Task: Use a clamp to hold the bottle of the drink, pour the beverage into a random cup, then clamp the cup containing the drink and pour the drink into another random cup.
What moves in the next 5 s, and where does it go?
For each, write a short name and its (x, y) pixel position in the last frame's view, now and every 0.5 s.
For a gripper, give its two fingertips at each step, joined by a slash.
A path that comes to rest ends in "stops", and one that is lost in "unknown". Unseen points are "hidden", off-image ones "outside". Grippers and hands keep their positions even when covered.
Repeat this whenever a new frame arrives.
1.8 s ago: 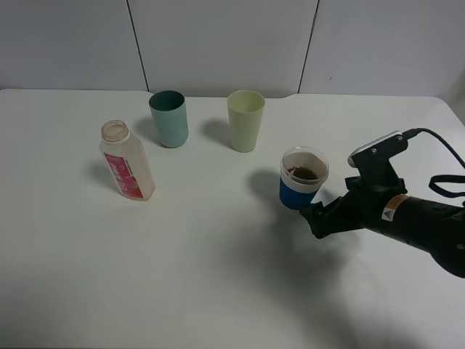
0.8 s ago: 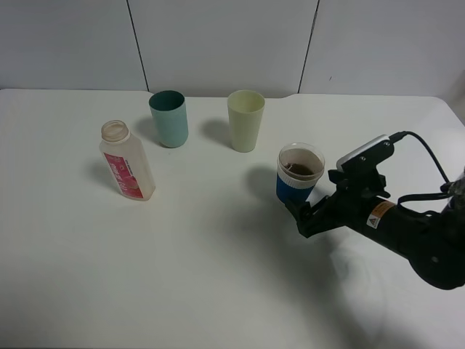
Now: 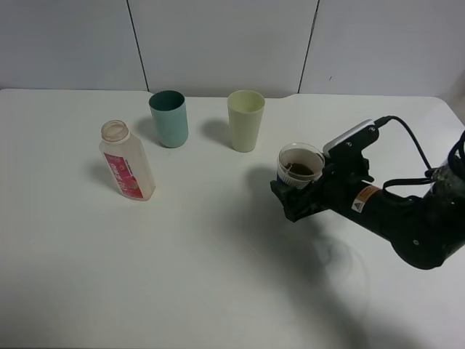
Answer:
white cup with blue sleeve: (299, 174) (299, 173) (299, 173) (324, 147) (349, 121) (354, 105) (353, 91) (351, 77) (311, 69) (281, 54) (280, 53)
black robot gripper: (272, 185)/(318, 164) (277, 182)/(311, 169) (277, 181)/(311, 169) (301, 153)/(335, 143) (325, 126)/(360, 117) (331, 109)/(363, 100) (331, 96)/(360, 86) (331, 82)/(357, 72) (289, 76)/(316, 63) (261, 61)/(286, 48) (260, 65)/(282, 44)

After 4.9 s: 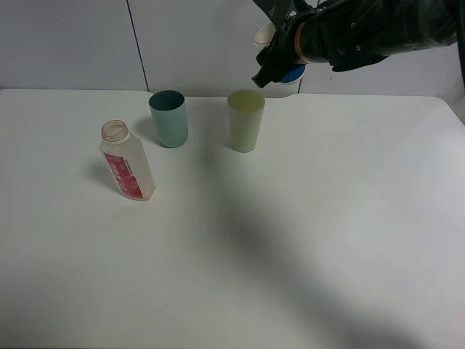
white cup with blue sleeve: (280, 53) (279, 52) (278, 51) (277, 50) (277, 49) (277, 48) (277, 47) stops
black robot gripper: (259, 64)/(283, 44) (261, 69)/(280, 41) (262, 74)/(278, 38) (264, 76)/(276, 35) (266, 77)/(275, 30) (269, 78)/(275, 28) (272, 78)/(275, 26) (274, 78)/(273, 25) (276, 78)/(272, 24) (278, 78)/(268, 24) (280, 77)/(265, 24)

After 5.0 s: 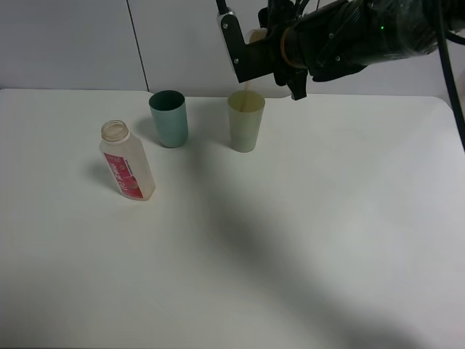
white cup with blue sleeve: (277, 44) (277, 43) (277, 42) (277, 43) (277, 19) (257, 6) (216, 40) (230, 92) (219, 131) (218, 153) (219, 163)
black robot gripper: (280, 77)/(264, 24) (285, 76)/(262, 25) (289, 74)/(259, 25) (274, 75)/(268, 24) (265, 34)/(281, 9) (241, 8)/(271, 3) (195, 44)/(232, 34) (210, 102)/(246, 90) (201, 142)/(235, 129) (201, 162)/(234, 150) (202, 170)/(235, 159)

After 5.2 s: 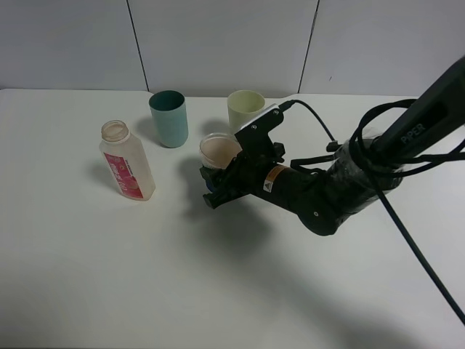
black robot gripper: (202, 172)/(235, 161) (202, 170)/(237, 160) (197, 178)/(241, 162) (201, 159)/(245, 143) (218, 105)/(248, 97) (303, 75)/(329, 65) (369, 57)/(398, 41) outside outside outside outside

